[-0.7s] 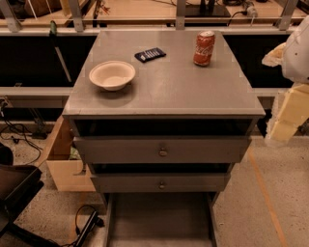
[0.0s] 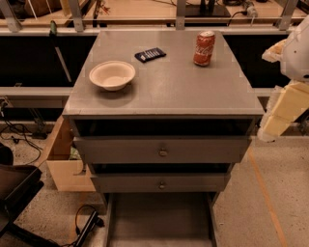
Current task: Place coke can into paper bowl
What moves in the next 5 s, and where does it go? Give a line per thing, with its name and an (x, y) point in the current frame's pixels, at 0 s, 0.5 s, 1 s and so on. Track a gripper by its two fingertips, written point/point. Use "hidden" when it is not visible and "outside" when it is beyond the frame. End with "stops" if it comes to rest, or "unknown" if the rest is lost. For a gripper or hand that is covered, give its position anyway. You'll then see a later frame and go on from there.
robot gripper: (265, 137)/(264, 57) (249, 109)/(268, 45) (236, 86)/(267, 36) (225, 65)/(263, 27) (217, 59)/(258, 28) (214, 58)/(253, 33) (210, 54)/(246, 31) (202, 50)/(236, 29) (195, 46)/(226, 27) (186, 47)/(213, 33) (184, 47)/(202, 36)

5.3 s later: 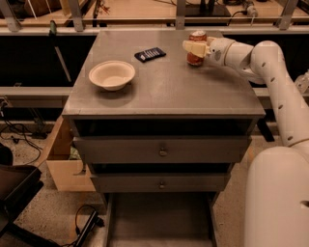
red coke can: (196, 48) (195, 48) (194, 32) (186, 15) (166, 9) (144, 20) (127, 32) (121, 44) (118, 53) (115, 57) (114, 60)
robot gripper: (184, 45)/(196, 38) (184, 44)/(194, 37) (183, 28)/(193, 21) (174, 11)/(184, 4) (153, 6)/(163, 0) (130, 19)/(140, 9) (113, 32)/(122, 20) (108, 43)/(117, 32) (106, 54)/(113, 41) (103, 58)/(110, 45) (102, 60)/(109, 48)

